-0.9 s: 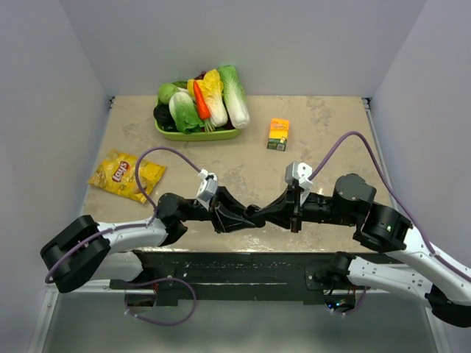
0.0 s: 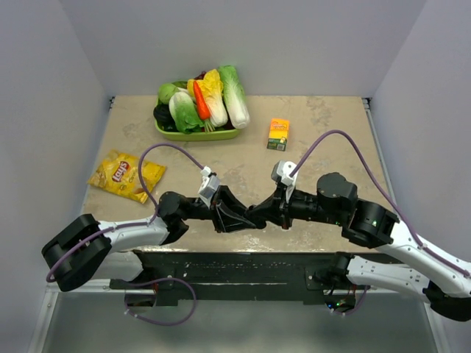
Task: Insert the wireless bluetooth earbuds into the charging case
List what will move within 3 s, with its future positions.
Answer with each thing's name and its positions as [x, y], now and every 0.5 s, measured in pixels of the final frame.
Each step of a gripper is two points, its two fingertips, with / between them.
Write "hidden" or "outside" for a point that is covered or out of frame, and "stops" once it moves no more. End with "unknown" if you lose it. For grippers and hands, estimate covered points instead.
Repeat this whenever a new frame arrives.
black earbud charging case: [255, 216] [255, 216] [255, 216] [255, 216] [255, 200] [251, 183] [246, 182]
robot's left gripper: [258, 218]/[256, 225] [258, 217]/[256, 224] [258, 216]/[256, 223] [258, 215]/[256, 222] [255, 200]/[256, 207] [247, 177]/[252, 179] [237, 182]/[249, 182]
robot's right gripper: [252, 210]/[252, 210] [252, 210]/[252, 210] [250, 216]/[255, 206] [264, 186]/[266, 184] [265, 191]/[274, 185] [269, 195]/[279, 192] [267, 195]/[278, 191]

